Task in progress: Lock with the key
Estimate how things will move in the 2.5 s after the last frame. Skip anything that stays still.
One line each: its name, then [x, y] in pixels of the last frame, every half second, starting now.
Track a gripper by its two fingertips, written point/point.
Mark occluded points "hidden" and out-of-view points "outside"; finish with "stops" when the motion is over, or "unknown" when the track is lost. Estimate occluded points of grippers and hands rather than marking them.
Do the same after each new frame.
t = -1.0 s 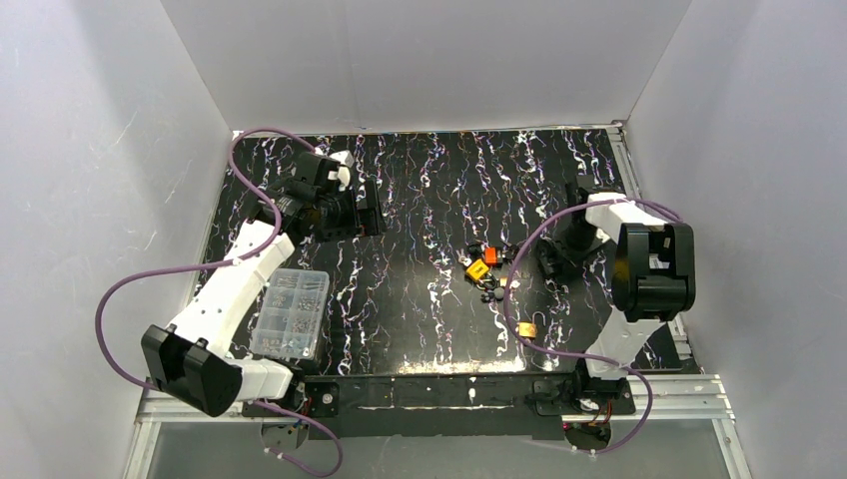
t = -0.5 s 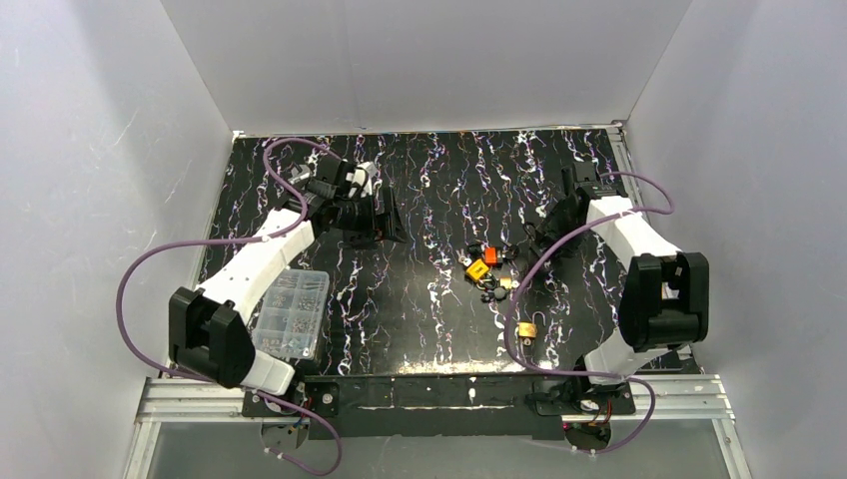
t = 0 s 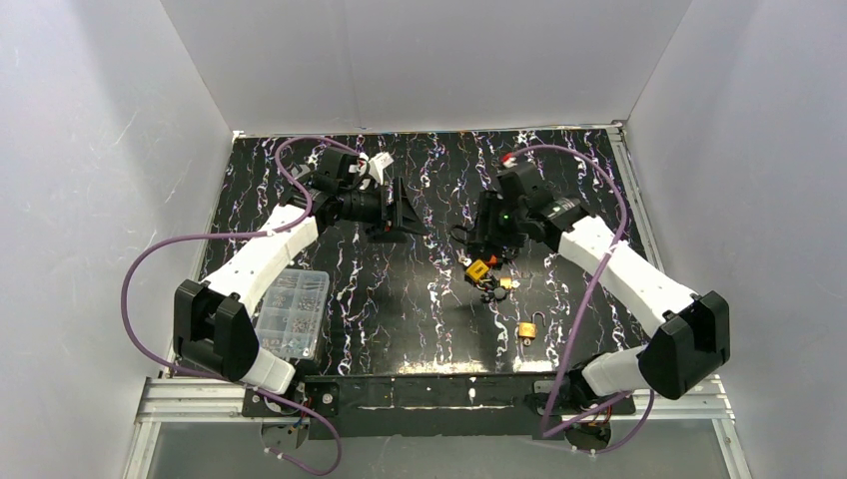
black padlock with key: [471, 238] [437, 239] [435, 239] [434, 238] [433, 236] [428, 227]
right gripper: [475, 236]/[482, 251] [440, 234]/[445, 248] [436, 235]/[442, 248] [434, 236]/[441, 249] [434, 234]/[441, 248] [445, 232]/[460, 251]

